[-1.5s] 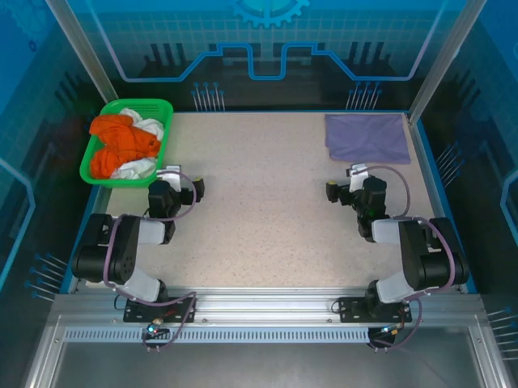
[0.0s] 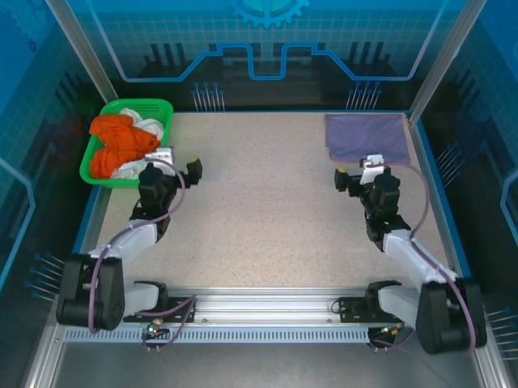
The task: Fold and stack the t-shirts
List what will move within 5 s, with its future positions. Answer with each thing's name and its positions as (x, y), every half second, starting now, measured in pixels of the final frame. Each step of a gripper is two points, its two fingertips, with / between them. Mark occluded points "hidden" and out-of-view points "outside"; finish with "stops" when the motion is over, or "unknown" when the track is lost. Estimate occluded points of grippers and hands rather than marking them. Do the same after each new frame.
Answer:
orange t-shirt: (121, 145) (121, 145) (121, 145) (121, 145) (121, 145) (122, 144) (123, 143) (138, 133) (203, 137) (254, 162) (276, 192)
robot's left gripper: (166, 159)/(194, 159) (137, 135)/(153, 115) (124, 141)/(143, 123) (128, 152)/(137, 145) (135, 147)/(136, 146) (132, 155)/(142, 147) (139, 155)/(140, 155) (124, 83)/(124, 83) (168, 9)/(169, 8) (216, 113)/(240, 100) (246, 196)/(265, 184)
robot's right gripper: (342, 168)/(372, 166) (360, 167)/(384, 175) (287, 185)/(304, 181) (284, 189)/(300, 185) (284, 188)/(299, 184) (283, 189)/(299, 186) (283, 188)/(299, 185) (283, 188)/(298, 185) (283, 185)/(300, 182) (313, 179)/(331, 185) (312, 206)/(327, 212)

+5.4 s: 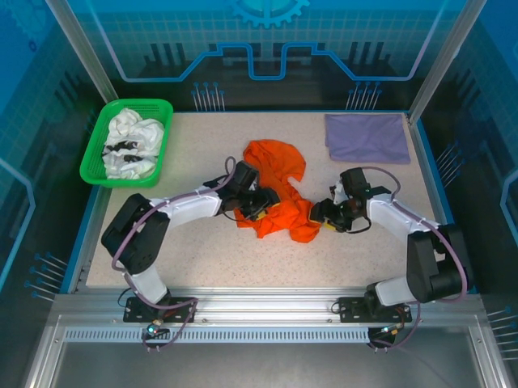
orange t-shirt: (276, 192) (277, 191) (284, 191) (285, 191) (285, 192) (285, 192) (285, 192) (285, 192) (286, 182) (286, 156) (282, 185)
robot's left gripper: (266, 212)/(277, 204) (273, 205)/(273, 205) (274, 197)/(288, 188) (291, 230)/(304, 216) (297, 222)/(305, 214) (297, 223)/(303, 216) (296, 224)/(305, 215) (303, 220)/(303, 219) (288, 181)/(289, 181) (230, 105)/(235, 100) (201, 228)/(212, 210)
robot's right gripper: (311, 219)/(324, 225) (315, 227)/(316, 227) (322, 201)/(323, 201) (323, 218)/(323, 218) (323, 218)/(323, 219) (323, 220)/(323, 220) (323, 220)/(323, 220) (322, 219)/(322, 219) (332, 204)/(332, 204) (350, 132)/(350, 132) (325, 230)/(326, 230)

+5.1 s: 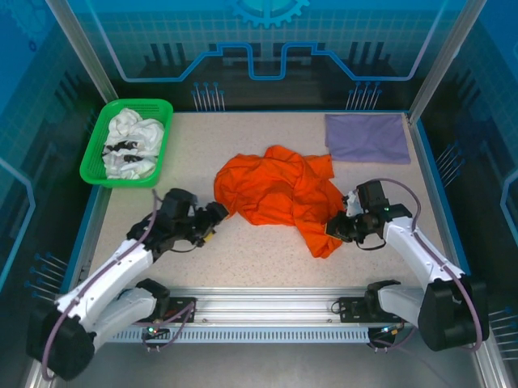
orange t-shirt: (281, 194) (281, 194) (281, 194) (281, 194) (283, 194) (281, 194) (278, 171) (267, 113) (276, 162) (269, 189) (266, 192)
robot's left gripper: (214, 231)/(227, 215) (224, 220)/(232, 208) (221, 222)/(228, 212) (223, 218)/(223, 218) (221, 199)/(221, 199) (206, 200)/(206, 199) (202, 134)/(203, 134) (182, 37)/(182, 36) (178, 91)/(178, 91) (192, 135)/(193, 135) (184, 149)/(184, 148)
robot's right gripper: (326, 232)/(328, 233) (328, 230)/(331, 231) (328, 231)/(331, 233) (329, 230)/(339, 234) (322, 250)/(334, 254) (324, 256)/(326, 257) (335, 166)/(335, 166) (352, 85)/(352, 85) (370, 114)/(370, 114) (330, 130)/(342, 138) (307, 214)/(317, 218)

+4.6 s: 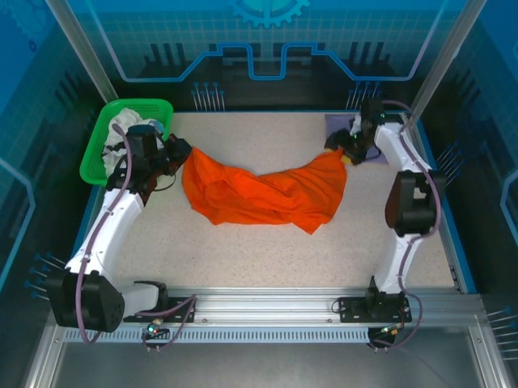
orange t-shirt: (266, 192) (266, 192) (266, 192) (266, 192) (266, 191) (263, 188) (263, 170) (274, 128) (269, 151) (274, 174) (274, 174)
robot's left gripper: (189, 146)/(189, 146) (184, 148)/(184, 148) (185, 148)/(185, 148) (185, 148)/(185, 148) (185, 148)/(185, 148) (185, 150)/(185, 150) (204, 95)/(204, 95) (192, 35)/(192, 35) (170, 201)/(182, 193) (204, 180)/(221, 171) (210, 220)/(223, 210)
robot's right gripper: (327, 150)/(341, 159) (309, 224)/(319, 228) (303, 227)/(313, 228) (306, 230)/(315, 231) (311, 229)/(311, 229) (332, 207)/(332, 207) (347, 134)/(347, 134) (369, 67)/(369, 67) (347, 216)/(358, 225) (344, 190)/(355, 198) (313, 222)/(324, 227)

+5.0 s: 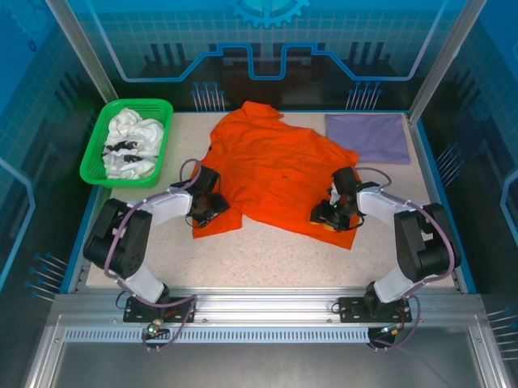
orange t-shirt: (274, 174) (267, 187) (261, 200) (261, 200) (261, 200) (256, 196) (250, 194) stops
robot's left gripper: (210, 220)/(223, 210) (205, 243)/(218, 233) (187, 260)/(201, 249) (225, 160)/(235, 154) (234, 149)/(242, 144) (205, 147)/(212, 142) (193, 131)/(208, 121) (202, 181)/(219, 171) (186, 271)/(198, 264) (184, 284)/(195, 277) (184, 284)/(193, 278)
robot's right gripper: (313, 221)/(324, 226) (307, 226)/(319, 230) (307, 238)/(323, 242) (318, 157)/(329, 162) (299, 157)/(308, 161) (275, 144)/(286, 149) (269, 128)/(285, 136) (329, 192)/(344, 200) (339, 242)/(348, 249) (341, 240)/(349, 245) (345, 244)/(349, 247)

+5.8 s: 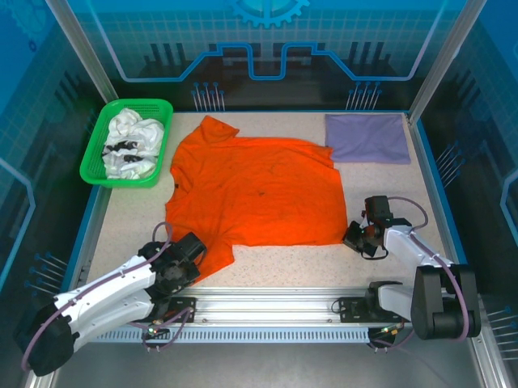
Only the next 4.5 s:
orange t-shirt: (250, 194) (250, 194) (253, 195) (256, 196) (260, 188) (258, 181) (258, 181) (258, 182) (259, 185) (261, 191)
robot's left gripper: (187, 282)/(188, 282) (193, 276)/(193, 276) (195, 267)/(196, 267) (192, 265)/(192, 265) (201, 205)/(201, 205) (207, 178)/(210, 176) (193, 169)/(201, 161) (210, 207)/(213, 204) (192, 217)/(196, 212) (185, 233)/(190, 228)
robot's right gripper: (346, 242)/(347, 243) (350, 240)/(350, 240) (353, 241)/(353, 241) (359, 245)/(359, 245) (355, 214)/(355, 214) (353, 196)/(354, 196) (350, 188)/(357, 193) (324, 212)/(331, 215) (334, 214)/(343, 219) (336, 228)/(346, 235)

